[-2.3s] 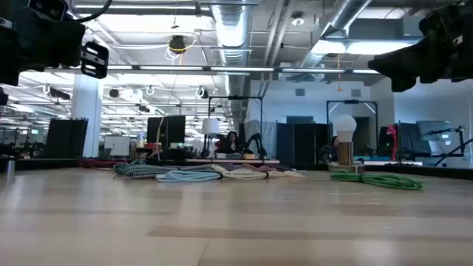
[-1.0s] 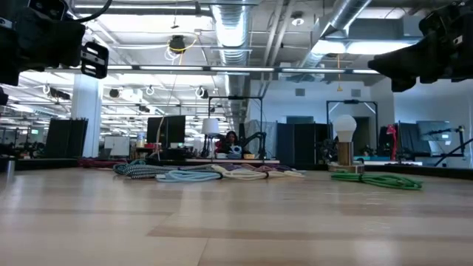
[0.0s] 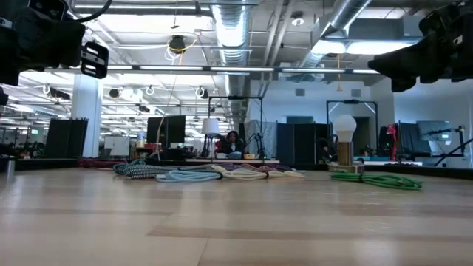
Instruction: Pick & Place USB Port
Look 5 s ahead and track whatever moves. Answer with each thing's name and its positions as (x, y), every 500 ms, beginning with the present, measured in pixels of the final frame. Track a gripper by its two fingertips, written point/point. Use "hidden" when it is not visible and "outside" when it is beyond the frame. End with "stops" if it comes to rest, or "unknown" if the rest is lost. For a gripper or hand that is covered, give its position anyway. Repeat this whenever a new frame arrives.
robot's left gripper: (81, 29)/(80, 28) (81, 29)/(80, 28) (81, 29)/(80, 28) (81, 29)/(80, 28) (81, 29)/(80, 28) (81, 29)/(80, 28) (82, 26)/(80, 25) (82, 23)/(80, 22) (82, 22)/(80, 21) (118, 34)/(117, 33) (121, 32)/(121, 32)
robot's right gripper: (373, 61)/(368, 65) (373, 61)/(368, 65) (373, 61)/(368, 65) (373, 60)/(368, 66) (373, 60)/(368, 66) (373, 60)/(368, 66) (373, 60)/(368, 66) (373, 60)/(368, 66) (373, 59)/(368, 65) (363, 57)/(363, 63) (351, 47)/(351, 52)

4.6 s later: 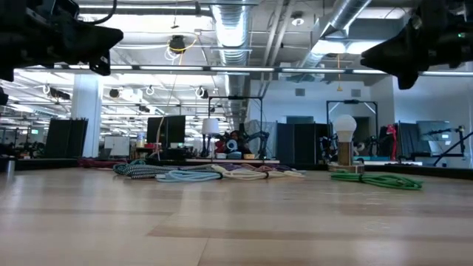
white coiled USB cable: (296, 171) (296, 171) (296, 171) (296, 171) (296, 171) (296, 171) (296, 171) (296, 171) (298, 170) (297, 141) (302, 104)
robot's right gripper: (361, 55)/(360, 62) (351, 45)/(350, 51) (340, 95)/(343, 99) (314, 105)/(320, 108) (292, 134)/(303, 138) (285, 152)/(295, 153) (285, 171)/(295, 170) (290, 174)/(294, 173) (295, 173)/(295, 173) (294, 141)/(294, 141) (316, 100)/(316, 100)

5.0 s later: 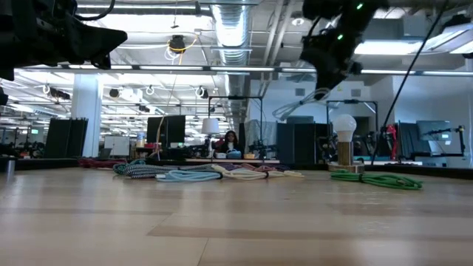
white coiled USB cable: (302, 104) (358, 82) hidden hidden hidden hidden hidden hidden hidden hidden hidden
robot's right gripper: (316, 100)/(316, 100) (374, 72)/(374, 72) outside outside outside outside outside outside outside (392, 54)/(392, 67) (320, 62)/(321, 71)

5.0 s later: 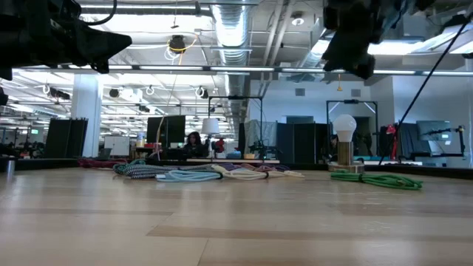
robot's right gripper: (320, 62)/(321, 71) (290, 127)/(295, 129) (284, 143)/(290, 145) (285, 122)/(291, 124) (283, 140)/(290, 141) (270, 132)/(275, 134) (281, 136)/(286, 138) (281, 139)/(287, 143) (278, 139)/(288, 144) (280, 142)/(289, 146) (277, 162)/(286, 166)

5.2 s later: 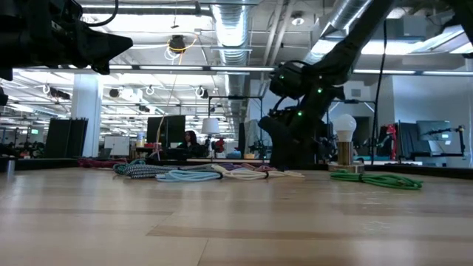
purple coiled USB cable: (253, 168) (253, 157) (259, 109) (243, 75) (207, 69) (176, 64) (169, 73) (168, 72) (168, 70) (166, 70) (160, 71)
robot's left gripper: (132, 44)/(131, 43) (132, 44)/(131, 43) (132, 44)/(131, 43) (135, 48)/(133, 46) (146, 66)/(142, 59) (151, 64)/(145, 54) (151, 61)/(145, 53) (149, 57)/(148, 56) (149, 56)/(148, 55) (149, 54)/(149, 53) (147, 51)/(146, 50)
robot's right gripper: (270, 172)/(278, 175) (268, 167)/(269, 167) (275, 113)/(276, 113) (266, 75)/(266, 76) (228, 80)/(228, 81) (197, 81)/(197, 81) (187, 86)/(187, 87) (187, 86)/(188, 87) (200, 73)/(201, 77) (245, 53)/(244, 61) (284, 77)/(283, 81)

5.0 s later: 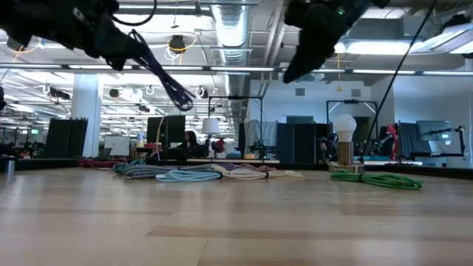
purple coiled USB cable: (160, 71) (126, 44) (55, 4) hidden hidden (3, 102) hidden hidden hidden hidden hidden
robot's left gripper: (147, 51)/(146, 50) (105, 16)/(103, 15) outside outside outside outside outside outside outside outside (122, 70)/(112, 56)
robot's right gripper: (284, 77)/(283, 81) (318, 64)/(319, 68) (331, 74)/(334, 77) (327, 73)/(330, 78) (322, 65)/(325, 70) (322, 65)/(325, 70) (322, 65)/(325, 70) (322, 65)/(325, 70) (322, 67)/(324, 71) stops

